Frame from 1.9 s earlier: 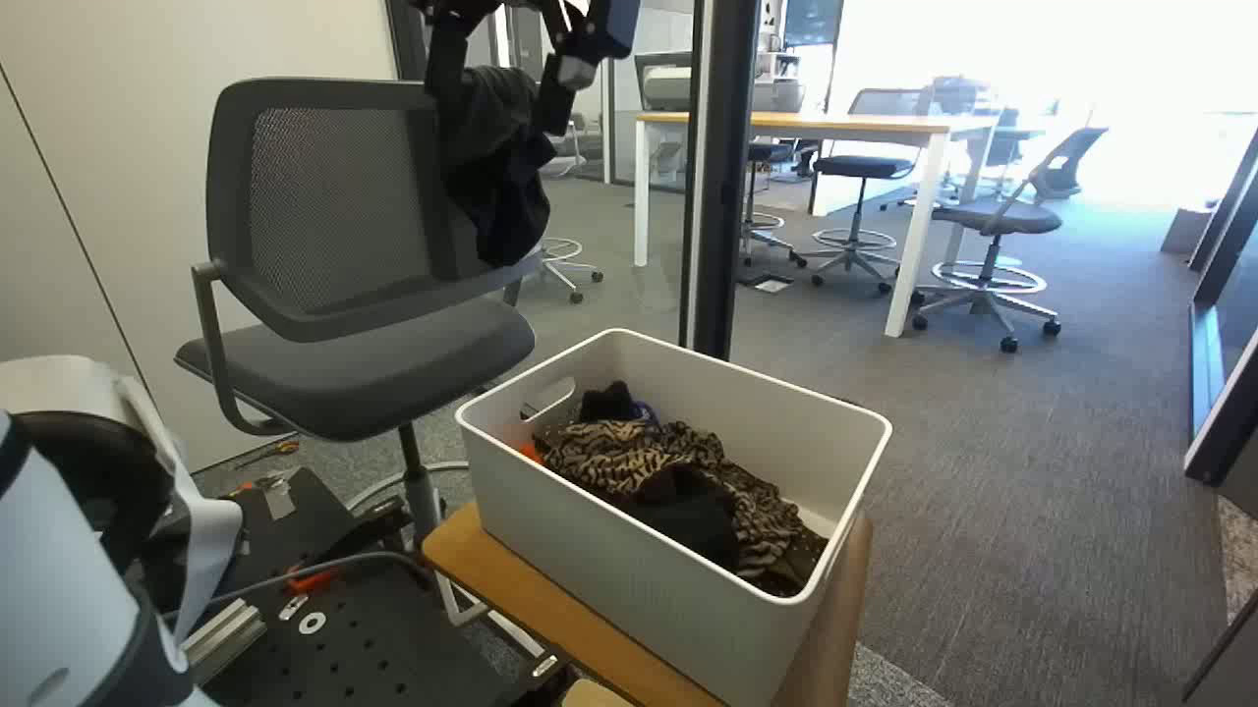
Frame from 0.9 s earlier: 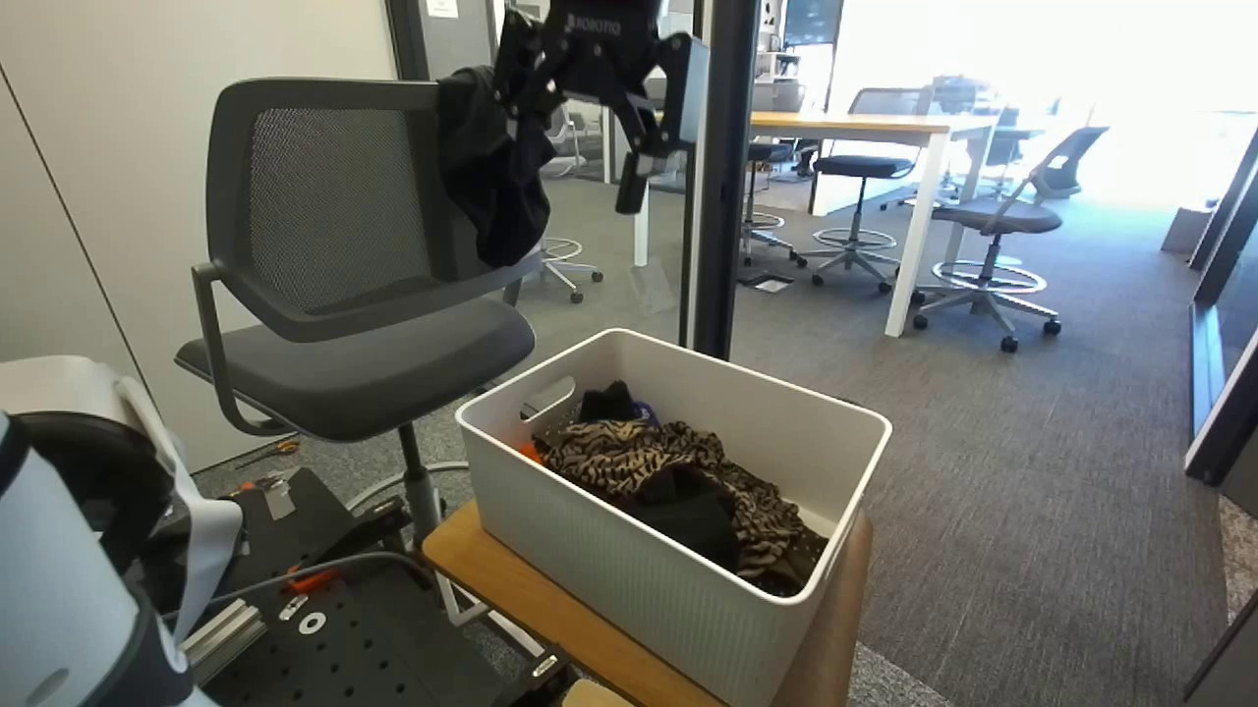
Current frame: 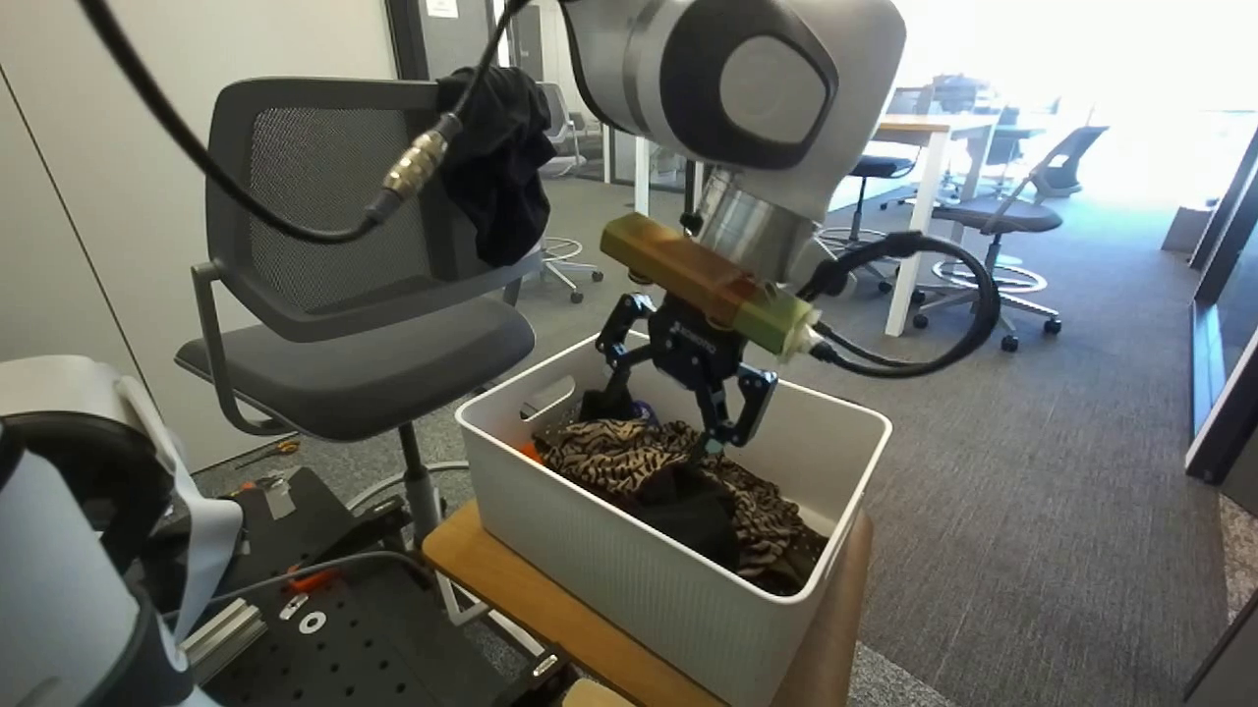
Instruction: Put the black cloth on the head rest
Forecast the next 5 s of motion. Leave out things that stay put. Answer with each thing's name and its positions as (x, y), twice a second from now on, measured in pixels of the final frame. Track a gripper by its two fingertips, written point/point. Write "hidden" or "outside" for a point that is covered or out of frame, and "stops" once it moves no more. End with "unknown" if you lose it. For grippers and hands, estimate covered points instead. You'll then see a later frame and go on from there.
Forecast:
black cloth: (682, 517) (682, 517) (682, 517) (682, 517) (682, 520) (678, 517) (664, 477) (637, 355) (578, 218) (475, 153) (371, 88)
gripper: (688, 466)/(610, 409) (736, 486)/(655, 436) (755, 507)/(670, 463) (733, 545)/(653, 500) (716, 548)/(672, 523) (687, 530)/(682, 527) (635, 428)/(632, 424) (603, 266)/(599, 262) (561, 91)/(556, 88) outside outside

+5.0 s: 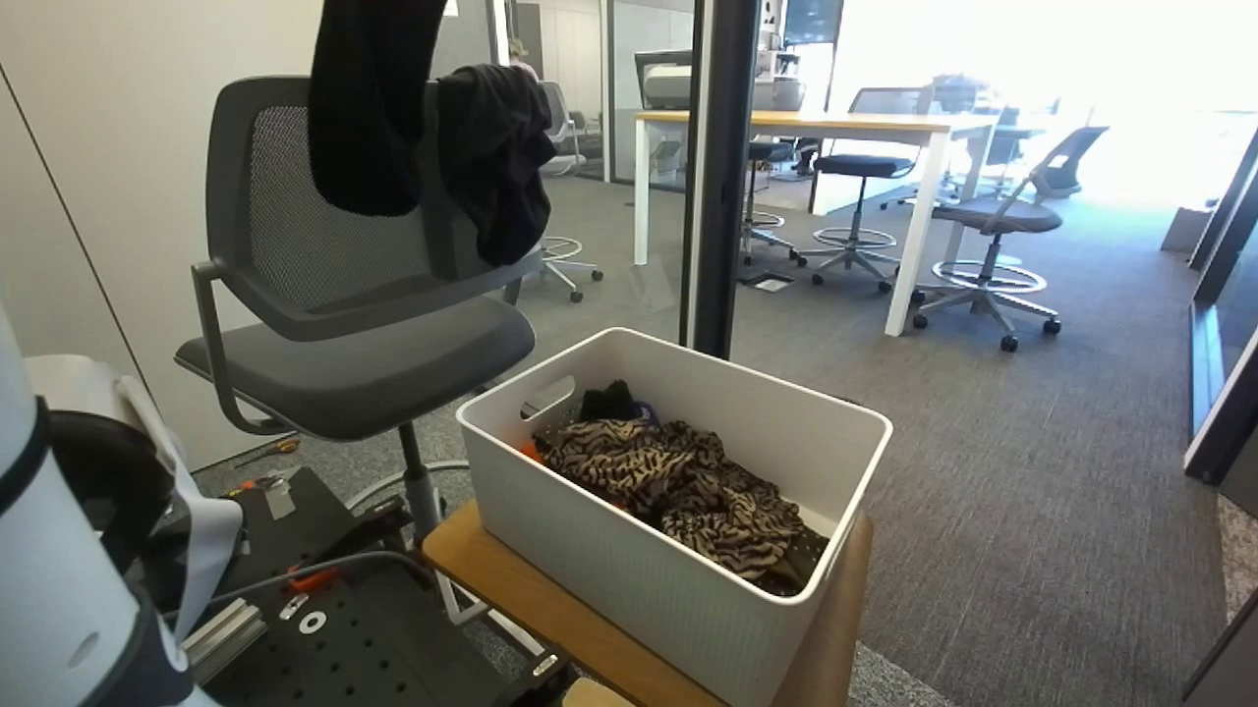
black cloth: (371, 88) (345, 104) (336, 104) (299, 110) (278, 115) (285, 122) (311, 124) stops
gripper: outside outside (270, 9)/(264, 6) (268, 26)/(262, 23) (312, 44)/(306, 41) (342, 107)/(337, 104) (357, 132)/(336, 120) (378, 128)/(317, 91) (373, 80)/(296, 34) outside outside

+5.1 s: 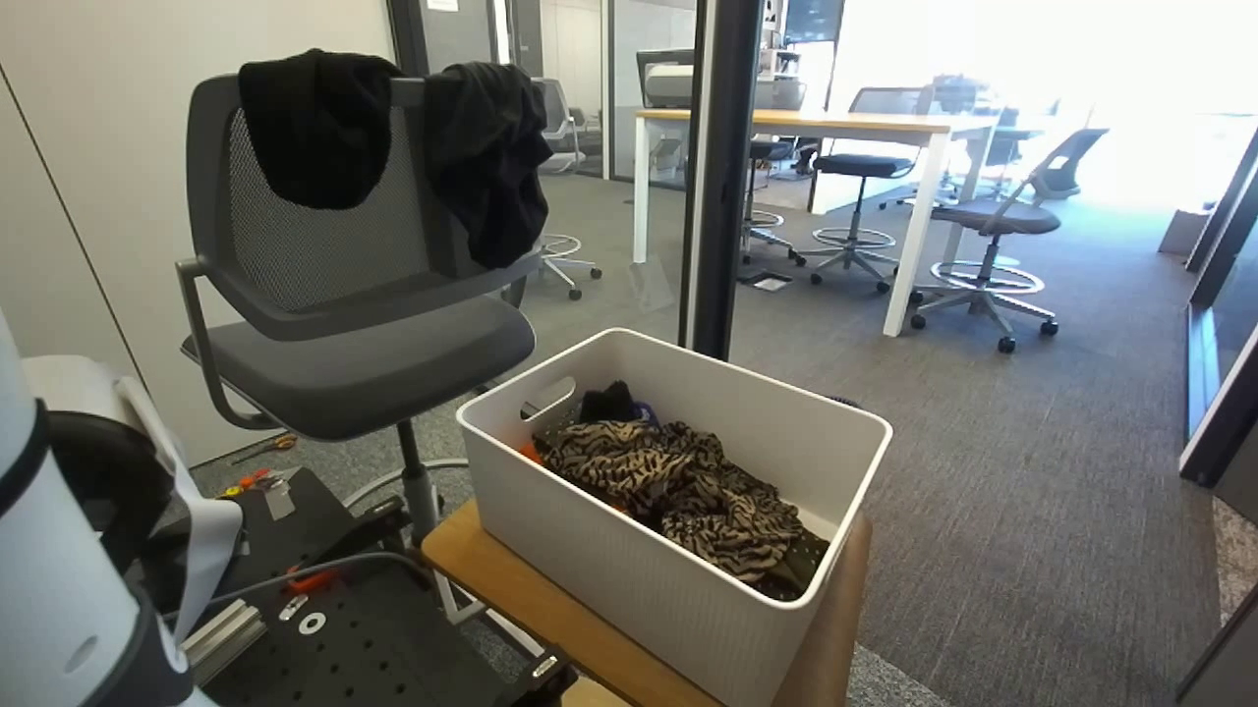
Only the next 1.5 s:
gripper: outside outside outside (435, 56)/(326, 16)

